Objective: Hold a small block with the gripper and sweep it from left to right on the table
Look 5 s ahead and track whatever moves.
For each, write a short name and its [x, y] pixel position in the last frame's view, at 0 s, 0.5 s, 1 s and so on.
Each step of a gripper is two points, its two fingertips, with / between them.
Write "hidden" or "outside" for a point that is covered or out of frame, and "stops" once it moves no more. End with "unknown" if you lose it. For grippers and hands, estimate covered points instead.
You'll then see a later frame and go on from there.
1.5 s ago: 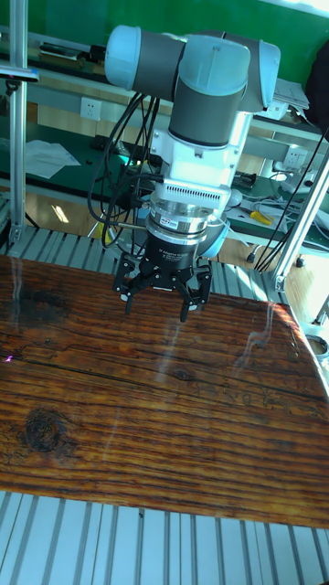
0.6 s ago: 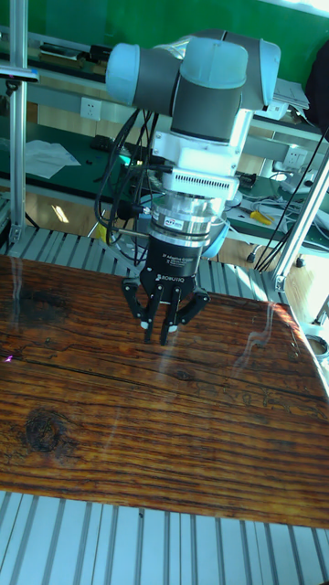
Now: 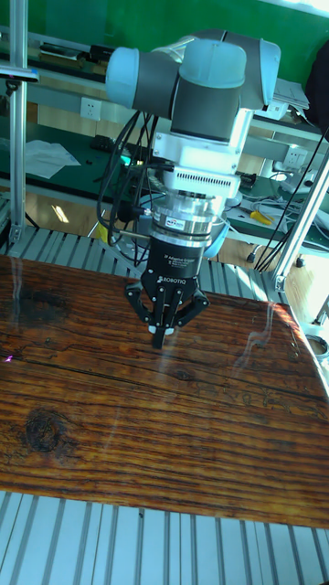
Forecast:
black two-finger gripper: [155, 347]/[160, 349] [153, 350]/[159, 351] [152, 353]/[157, 354] [137, 355]/[142, 356] [134, 357]/[139, 358] [133, 348]/[138, 349] [134, 339]/[139, 339] [138, 342]/[143, 342] [144, 343]/[149, 343] stops

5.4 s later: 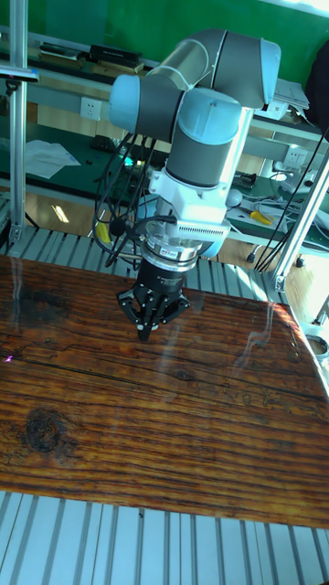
black two-finger gripper: [141, 340]/[146, 341] [137, 339]/[142, 339] [108, 347]/[117, 349] [64, 353]/[82, 352] [21, 359]/[48, 356] [13, 361]/[42, 361] [1, 362]/[31, 365] [0, 365]/[10, 369] [0, 368]/[1, 373] [0, 370]/[3, 375] [0, 371]/[3, 376]

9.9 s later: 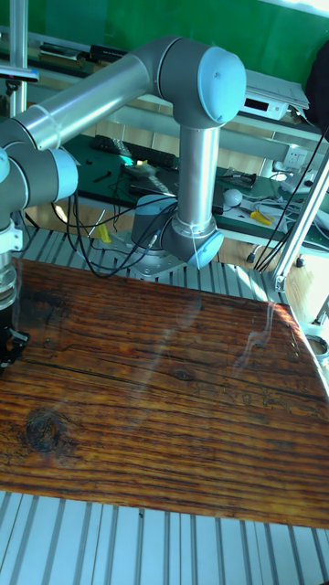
black two-finger gripper: [0, 376]/[0, 379] [0, 376]/[0, 379] [0, 376]/[1, 379] [0, 376]/[2, 379] [0, 376]/[3, 379] [0, 376]/[4, 379] [0, 377]/[5, 380] [0, 376]/[9, 379] [0, 375]/[14, 376] [0, 375]/[9, 376] [0, 377]/[5, 378]

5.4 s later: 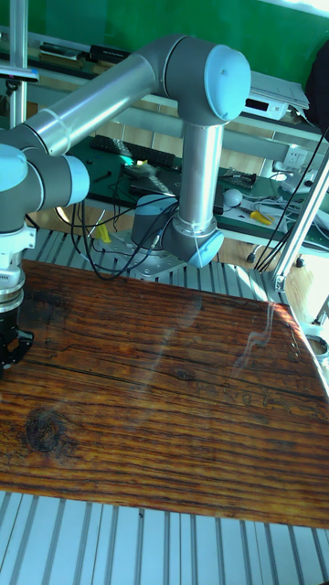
small wooden block: hidden hidden hidden hidden [0, 376] [1, 376] [2, 376] [2, 377] [3, 377] [5, 378] [6, 378]
black two-finger gripper: [0, 380]/[1, 380] [0, 380]/[1, 380] [0, 380]/[1, 380] [0, 380]/[2, 380] [0, 380]/[4, 380] [0, 381]/[6, 381] [0, 381]/[8, 381] [0, 382]/[10, 382] [0, 382]/[12, 382] [0, 382]/[16, 382] [0, 383]/[17, 383]

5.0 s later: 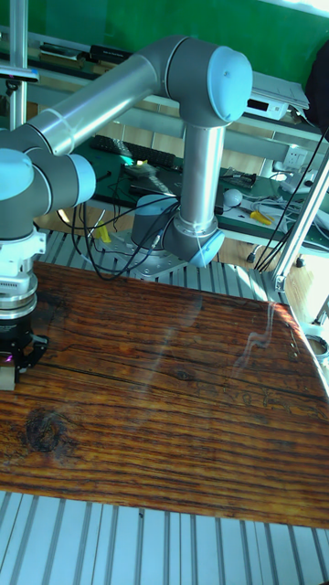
small wooden block: [6, 378] [8, 379] [10, 379] [11, 380] [12, 380] [14, 380] [16, 380] [20, 381] [24, 382] [28, 384] [32, 386]
black two-finger gripper: [0, 383]/[17, 383] [0, 383]/[19, 383] [0, 383]/[21, 384] [1, 384]/[22, 384] [1, 384]/[23, 385] [3, 384]/[25, 385] [6, 384]/[27, 385] [10, 385]/[31, 386] [14, 385]/[35, 387] [18, 386]/[39, 388] [22, 389]/[42, 391]

